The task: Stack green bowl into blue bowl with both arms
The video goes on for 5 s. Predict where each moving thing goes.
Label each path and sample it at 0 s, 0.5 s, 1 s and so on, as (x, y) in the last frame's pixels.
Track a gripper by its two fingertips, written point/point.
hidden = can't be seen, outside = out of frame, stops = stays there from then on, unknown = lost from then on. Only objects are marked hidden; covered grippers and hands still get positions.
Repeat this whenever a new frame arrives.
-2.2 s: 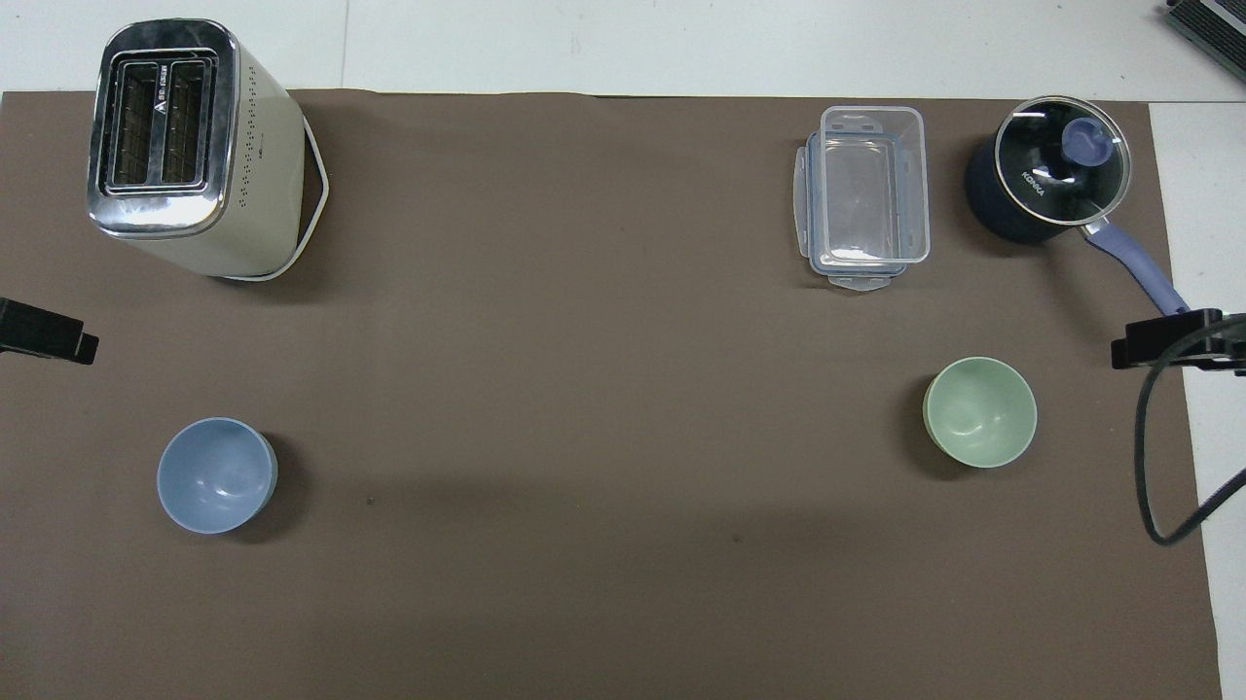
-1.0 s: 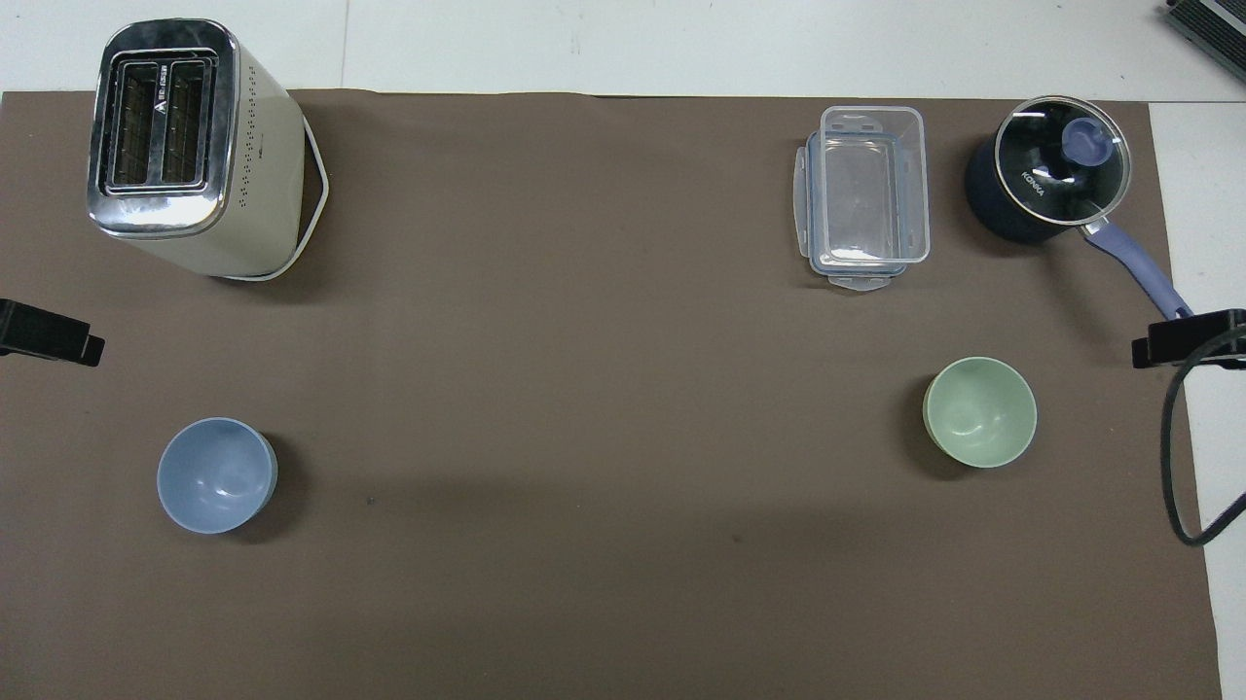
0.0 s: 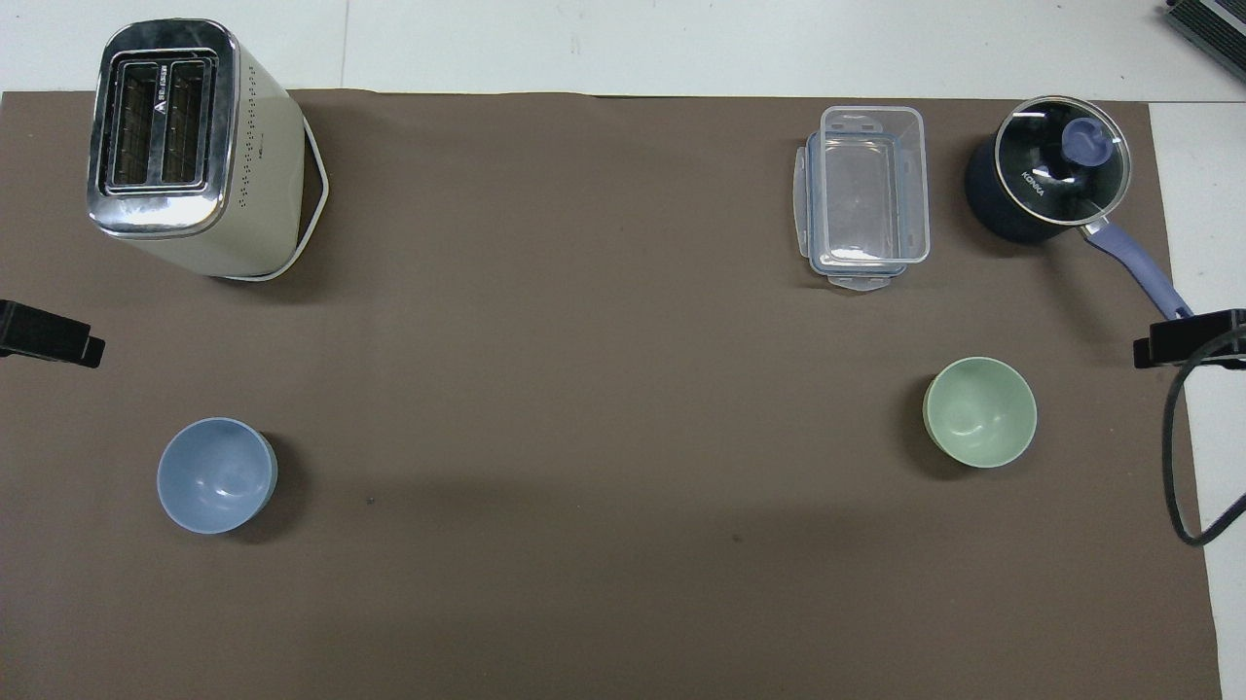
robot's left gripper: (89, 350)/outside (88, 352)/outside (88, 352)/outside (81, 352)/outside (81, 366)/outside (98, 392)/(16, 387) (93, 416)/(24, 410) (112, 464)/(50, 460) (154, 489)/(104, 485) (174, 475)/(136, 474) (185, 469)/(156, 469)

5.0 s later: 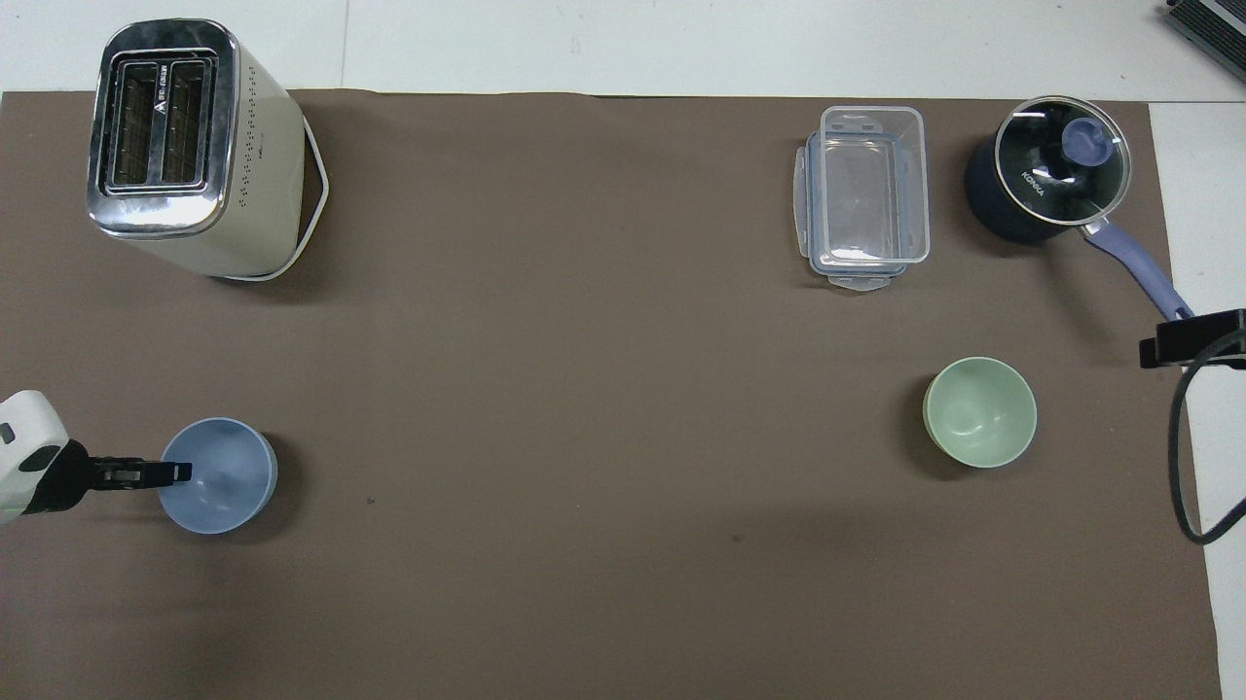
blue bowl: (216, 476) (214, 476) (232, 467) (369, 457) (547, 464) (611, 468) stops
robot's left gripper: (184, 469)/(154, 468) (177, 470)/(174, 470) (190, 456)/(187, 456) (325, 445)/(322, 444) (519, 457)/(516, 457) (569, 464)/(566, 464) (568, 465)/(564, 465) (591, 460)/(537, 461) (502, 426)/(425, 421) (283, 365)/(192, 348) (163, 315)/(56, 294)
robot's right gripper: outside/(1149, 354) outside/(1149, 354) outside/(1149, 354) outside/(1149, 354) outside/(1150, 354) outside/(1150, 354) outside/(1149, 355) outside/(1152, 355) (1230, 366)/(1122, 362) (1151, 373)/(1063, 373) (1088, 386)/(1013, 388)

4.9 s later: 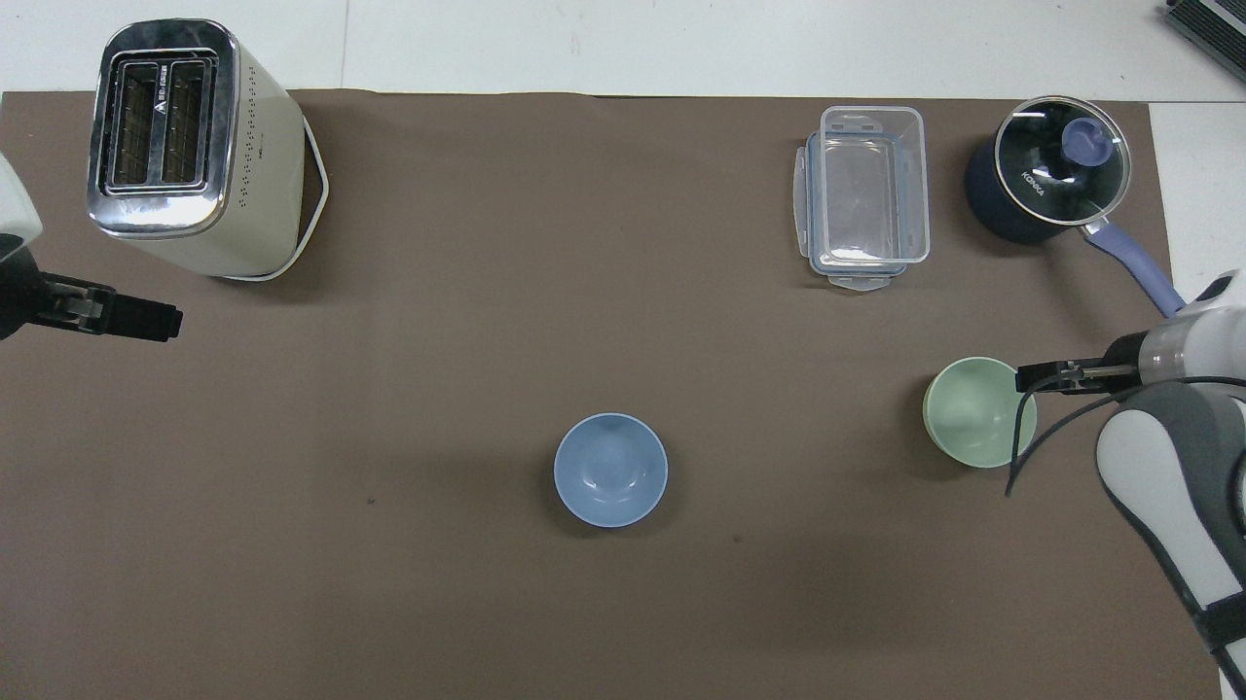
green bowl: (979, 412) (979, 412) (979, 412) (983, 407) (991, 395) (947, 396) (816, 410) (673, 435) (618, 445) (608, 452) (609, 462)
robot's left gripper: (170, 320)/(64, 299) (164, 312)/(57, 290) (164, 325)/(56, 310) (164, 327)/(56, 312) (164, 327)/(55, 312) (164, 327)/(55, 312) (164, 327)/(55, 312) (149, 325)/(40, 313) stops
robot's right gripper: (1100, 382)/(1023, 384) (1069, 399)/(999, 400) (1053, 412)/(998, 413) (1023, 409)/(1019, 410) (1055, 389)/(1052, 389) (1011, 387)/(1007, 388) (875, 406)/(871, 406) (728, 433)/(724, 433) (672, 447)/(668, 447) (665, 450)/(662, 450) (665, 462)/(661, 462)

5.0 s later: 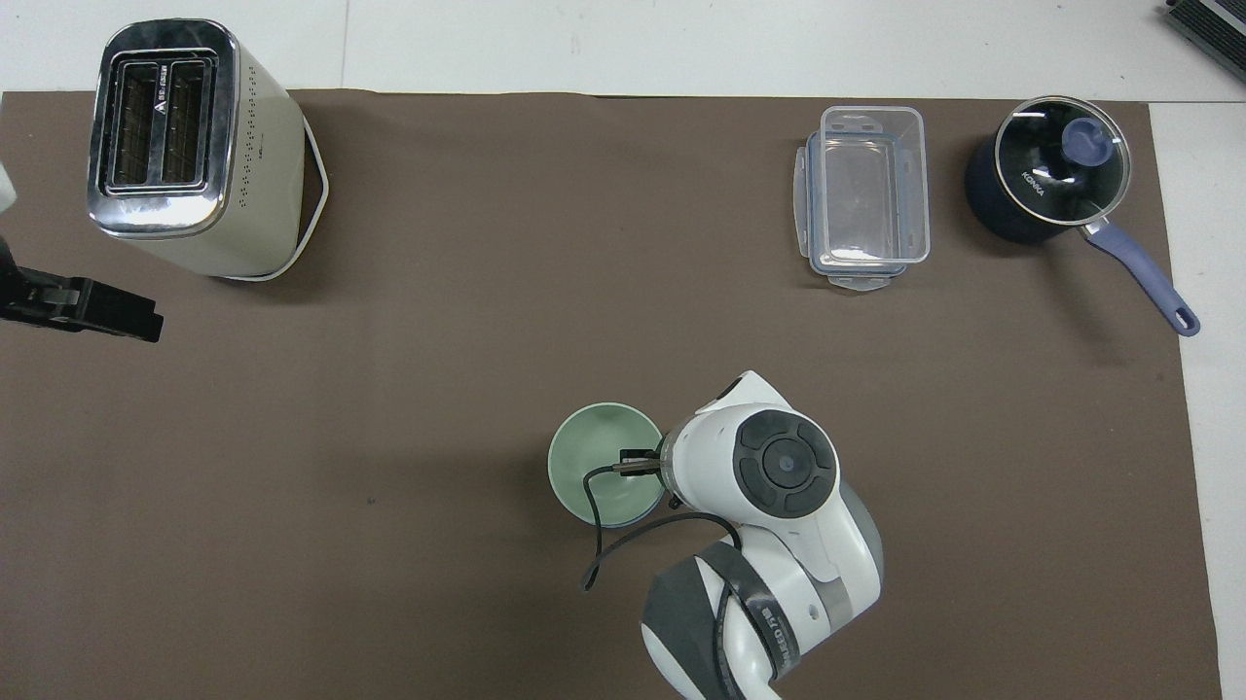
robot's right gripper: (665, 462)/(662, 462) (667, 465)/(663, 465) (667, 467)/(663, 467) (667, 469)/(663, 469) (671, 469)/(658, 469) (680, 455)/(639, 456) (796, 400)/(718, 393) (974, 375)/(886, 361) (1119, 335)/(1019, 312) (1234, 345)/(1118, 325) (1242, 362)/(1124, 345)

